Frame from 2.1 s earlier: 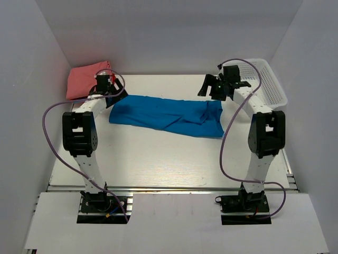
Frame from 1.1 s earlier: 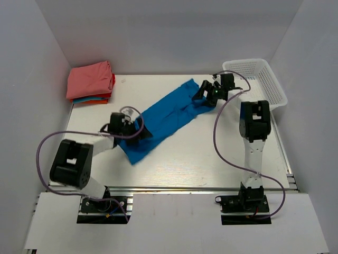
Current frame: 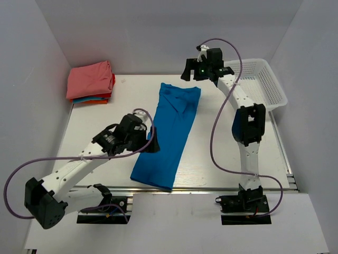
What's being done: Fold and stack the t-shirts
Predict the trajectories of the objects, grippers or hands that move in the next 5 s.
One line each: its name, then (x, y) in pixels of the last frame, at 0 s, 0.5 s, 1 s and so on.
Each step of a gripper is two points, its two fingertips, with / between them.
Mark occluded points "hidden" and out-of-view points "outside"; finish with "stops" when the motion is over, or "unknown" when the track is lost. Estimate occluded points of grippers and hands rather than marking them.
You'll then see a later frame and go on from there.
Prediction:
blue t-shirt: (168, 135) (168, 135) (172, 125) (176, 117) (176, 117) (176, 117) (176, 117) (176, 117) (176, 122) (176, 116) (175, 110)
robot's left gripper: (143, 148)/(159, 149) (127, 150)/(144, 148) (129, 150)/(147, 148) (139, 150)/(155, 150) (145, 153)/(160, 155) (146, 156)/(161, 158) (154, 159)/(158, 160) (158, 160)/(158, 160) (160, 165)/(160, 165) (163, 147)/(163, 147) (157, 121)/(157, 121)
robot's right gripper: (181, 78)/(193, 77) (171, 131)/(184, 128) (173, 117)/(187, 115) (175, 102)/(189, 99) (189, 143)/(203, 141) (187, 159)/(200, 159) (191, 163)/(191, 163) (191, 162)/(191, 162) (195, 163)/(195, 163) (195, 148)/(195, 148) (191, 120)/(191, 120)

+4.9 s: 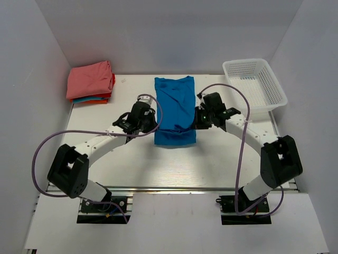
blue t-shirt: (175, 111) (175, 109) (175, 108) (175, 107) (175, 107) (175, 107) (176, 108) (174, 113) (175, 127) (175, 132) (175, 131)
robot's left gripper: (158, 127)/(158, 127) (158, 111)/(158, 111) (159, 110)/(159, 110) (147, 98)/(160, 95) (147, 123)/(160, 121) (150, 136)/(162, 136) (157, 136)/(160, 136) (158, 142)/(158, 142) (157, 152)/(157, 152) (155, 149)/(155, 149) (155, 134)/(155, 134)
robot's right gripper: (192, 127)/(192, 127) (192, 112)/(192, 112) (191, 110)/(191, 110) (185, 93)/(195, 96) (186, 119)/(197, 121) (188, 131)/(198, 133) (188, 134)/(192, 135) (192, 138)/(192, 138) (199, 149)/(199, 149) (200, 149)/(200, 149) (196, 132)/(196, 132)

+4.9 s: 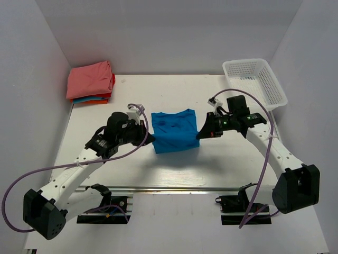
blue t-shirt: (175, 131) (175, 130) (175, 128) (174, 125) stops
robot's left gripper: (155, 139)/(155, 139) (155, 122)/(155, 122) (155, 116)/(155, 116) (154, 111)/(154, 111) (141, 109)/(155, 105) (164, 119)/(174, 121) (166, 131)/(175, 134) (165, 128)/(175, 131) (151, 113)/(165, 114) (149, 121)/(163, 120) (164, 118)/(164, 118)
robot's right gripper: (196, 137)/(196, 137) (192, 116)/(192, 116) (191, 110)/(191, 110) (188, 106)/(189, 107) (184, 99)/(193, 101) (177, 104)/(184, 105) (173, 101)/(180, 102) (175, 95)/(184, 94) (190, 99)/(203, 96) (193, 105)/(206, 103) (198, 109)/(212, 107)

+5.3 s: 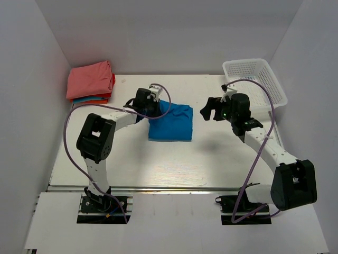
blue t-shirt: (171, 122) (144, 102) (118, 79) (105, 74) (99, 67) (94, 66) (94, 72) (92, 74) stops
robot's left gripper: (160, 113)/(160, 114) (140, 90)/(140, 90) (116, 67)/(117, 67) (101, 61)/(101, 61) (91, 55)/(92, 55) (84, 56)/(84, 56) (65, 57)/(82, 59) (72, 57)/(87, 57) (101, 72)/(106, 73) (108, 79)/(112, 80) (89, 55)/(105, 56)
robot's right gripper: (201, 111)/(215, 109) (202, 111)/(216, 110) (201, 116)/(215, 115) (199, 116)/(213, 116) (195, 114)/(209, 114) (194, 112)/(207, 112) (194, 110)/(207, 110) (194, 111)/(207, 111) (194, 112)/(207, 112) (192, 115)/(205, 115) (194, 111)/(207, 110)

